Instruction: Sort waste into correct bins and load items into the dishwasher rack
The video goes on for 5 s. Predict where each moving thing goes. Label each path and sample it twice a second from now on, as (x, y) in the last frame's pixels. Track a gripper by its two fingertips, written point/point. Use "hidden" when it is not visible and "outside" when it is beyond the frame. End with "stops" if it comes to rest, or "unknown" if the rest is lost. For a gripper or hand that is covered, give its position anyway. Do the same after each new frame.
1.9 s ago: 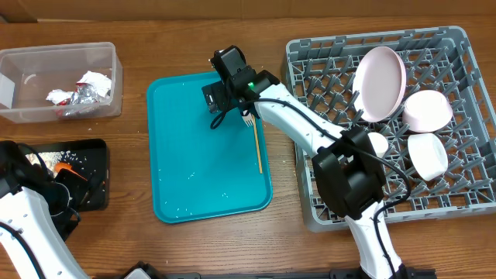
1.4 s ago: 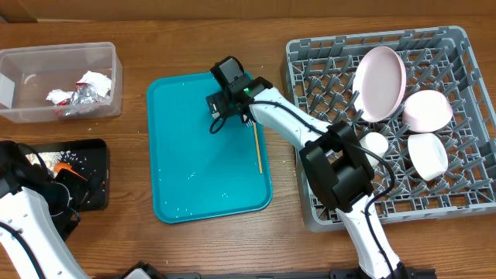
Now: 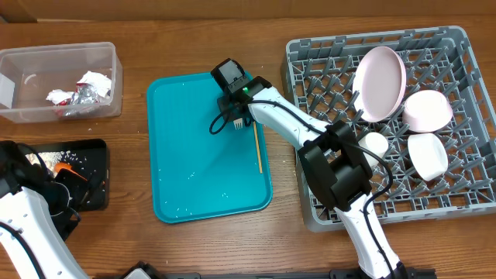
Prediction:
pale pink plastic fork: (235, 106) (232, 108) (231, 111) (250, 97) (289, 73) (315, 74) (313, 78) (308, 86) (303, 97) (300, 106) hidden
robot's right gripper: (232, 109)/(239, 106) (233, 109)/(236, 108) (230, 114)/(232, 113) (229, 101)/(231, 100) (292, 75)/(295, 75) (317, 78)/(320, 78) (311, 79)/(314, 79) (297, 87)/(323, 85) (291, 92)/(325, 92) (251, 83)/(289, 82) (218, 94)/(257, 88)

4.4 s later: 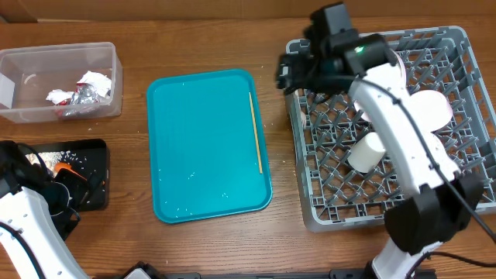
wooden chopstick: (256, 133) (256, 133) (256, 133) (256, 133) (256, 133) (256, 133) (256, 133) (251, 135) (245, 135) (241, 135) (240, 135)
robot's right gripper: (271, 79)/(308, 81) (219, 96)/(257, 89) (220, 103)/(256, 99) (221, 122)/(253, 119) (222, 132)/(254, 129) (226, 134)/(258, 131) (225, 137)/(257, 134) (223, 143)/(255, 139) (228, 141)/(250, 139) (234, 139)/(245, 138) (239, 138)/(242, 138)

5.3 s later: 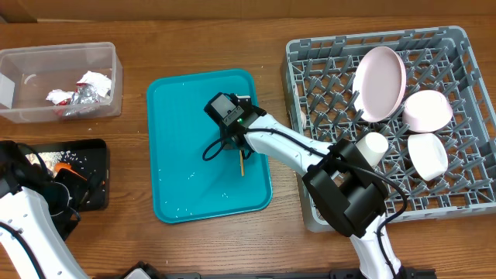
wooden chopstick: (239, 136) (238, 139) (272, 96) (324, 78) (311, 97) (308, 101) stops
robot's right gripper: (240, 138)/(241, 138) (240, 141)/(241, 141) (278, 93)/(278, 93) (323, 82)/(323, 82) (301, 93)/(327, 92) (297, 89)/(329, 93) (345, 111)/(384, 124) (358, 169)/(393, 186) stops

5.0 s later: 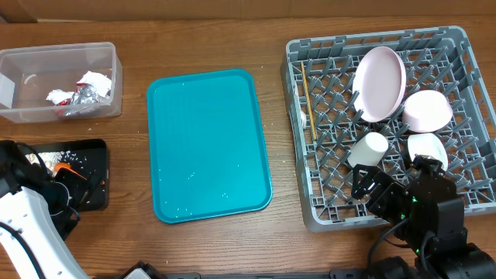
robot's left gripper: (77, 222)/(101, 183) (77, 222)/(101, 183) (77, 222)/(101, 183) (77, 222)/(101, 183) (77, 223)/(101, 183) (77, 222)/(101, 183) (77, 222)/(101, 183) (77, 222)/(101, 183) (76, 228)/(100, 188) (90, 181)/(127, 153) (128, 163)/(171, 156)
robot's right gripper: (356, 168)/(390, 187) (360, 165)/(397, 180) (362, 161)/(396, 171) (361, 160)/(394, 166) (363, 154)/(403, 155) (352, 160)/(394, 154) stops

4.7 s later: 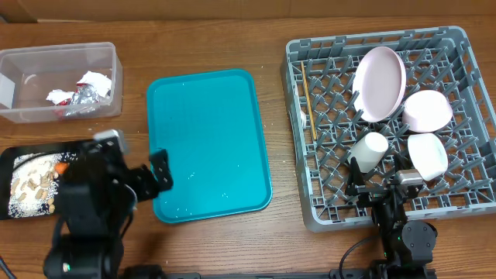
robot's left gripper: (121, 162)/(163, 151) (126, 163)/(171, 162) (131, 161)/(175, 165) (137, 158)/(179, 162) (140, 163)/(180, 166) stops

